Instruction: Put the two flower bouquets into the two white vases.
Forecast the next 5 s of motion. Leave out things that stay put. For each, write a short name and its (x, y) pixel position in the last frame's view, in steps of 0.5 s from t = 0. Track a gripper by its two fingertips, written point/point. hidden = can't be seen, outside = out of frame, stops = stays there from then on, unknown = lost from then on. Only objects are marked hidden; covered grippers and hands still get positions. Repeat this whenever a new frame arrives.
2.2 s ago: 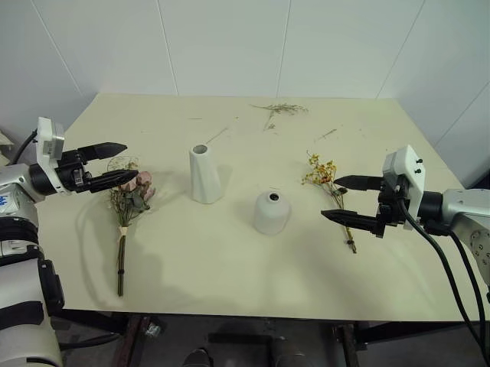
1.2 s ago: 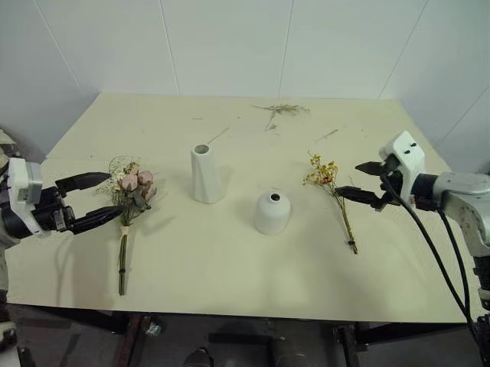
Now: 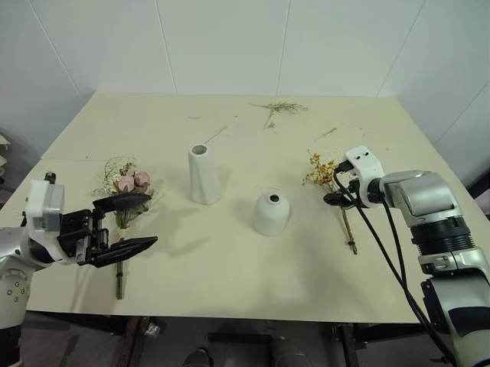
yellow flower bouquet: (332, 194) (332, 194) (332, 194) (330, 193) (319, 162) (299, 87) (269, 74) (265, 83) (265, 90) (263, 98) (261, 113)
left gripper: (152, 197)/(158, 239) (153, 205)/(157, 247) (148, 207)/(152, 250) (141, 203)/(145, 245) (142, 197)/(145, 239) (154, 191)/(155, 231) (160, 192)/(160, 231) (162, 192)/(162, 231) stops
right gripper: (342, 190)/(323, 198) (342, 197)/(324, 206) (341, 200)/(323, 207) (337, 195)/(325, 200) (325, 169)/(321, 172) (308, 111)/(303, 114) (276, 99)/(271, 102) (272, 111)/(268, 114) (272, 119)/(267, 122) (269, 126)/(265, 129) (267, 138)/(262, 141)

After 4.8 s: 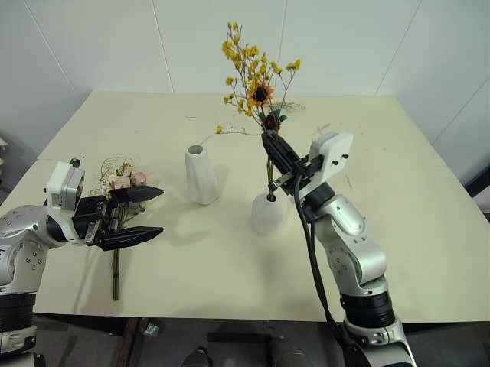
yellow flower bouquet: (260, 105) (261, 124) (261, 142) (261, 151) (257, 150) stops
left gripper: (164, 192)/(163, 229) (164, 192)/(163, 229) (164, 192)/(163, 229) (164, 192)/(163, 229) (163, 189)/(164, 226) (162, 186)/(165, 222) (136, 183)/(158, 203) (108, 206)/(139, 215) (112, 220)/(135, 225) (118, 229)/(134, 233) (121, 231)/(133, 234)
right gripper: (266, 131)/(262, 135) (267, 148)/(263, 151) (269, 162)/(263, 165) (273, 171)/(261, 179) (286, 173)/(260, 198) (303, 184)/(284, 213) (303, 193)/(294, 227) (307, 178)/(306, 215) (303, 177)/(302, 212) stops

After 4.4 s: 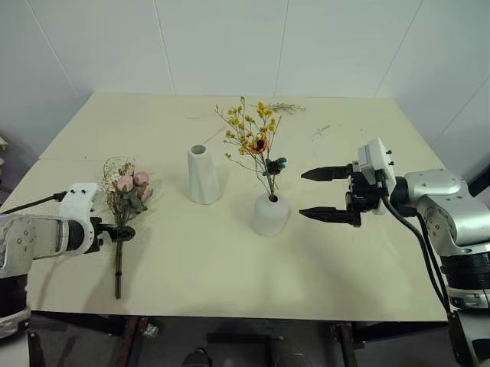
pink rose bouquet: (126, 213) (126, 212) (125, 212) (126, 205) (95, 84) (89, 31) (121, 32) (152, 37) (157, 37) (163, 38) (171, 43)
left gripper: (117, 229)/(135, 232) (120, 231)/(133, 234) (124, 233)/(132, 235) (130, 227)/(136, 229) (116, 122)/(120, 124) (116, 43)/(122, 45) (149, 46)/(153, 48) (178, 50)/(182, 53) (182, 54)/(186, 57) (185, 58)/(190, 62) (192, 66)/(196, 71)
right gripper: (301, 176)/(299, 211) (301, 177)/(299, 212) (301, 178)/(298, 213) (302, 179)/(298, 213) (305, 178)/(299, 210) (311, 173)/(303, 206) (328, 160)/(318, 194) (342, 155)/(331, 188) (341, 159)/(329, 192) (340, 163)/(328, 196) (340, 166)/(327, 199)

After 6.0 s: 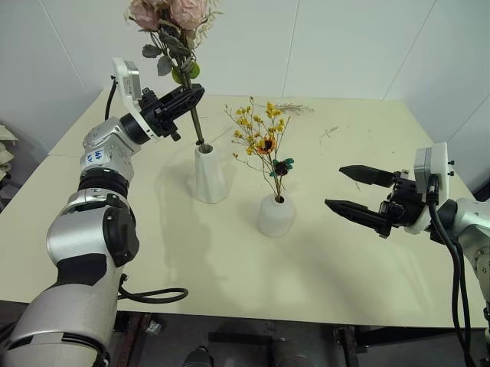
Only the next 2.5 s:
pink rose bouquet: (180, 54) (187, 65) (192, 86) (189, 97) (185, 100) (183, 100)
left gripper: (201, 85)/(204, 89) (205, 97)/(209, 101) (196, 105)/(213, 112) (189, 116)/(215, 130) (174, 120)/(200, 142) (135, 135)/(149, 164)

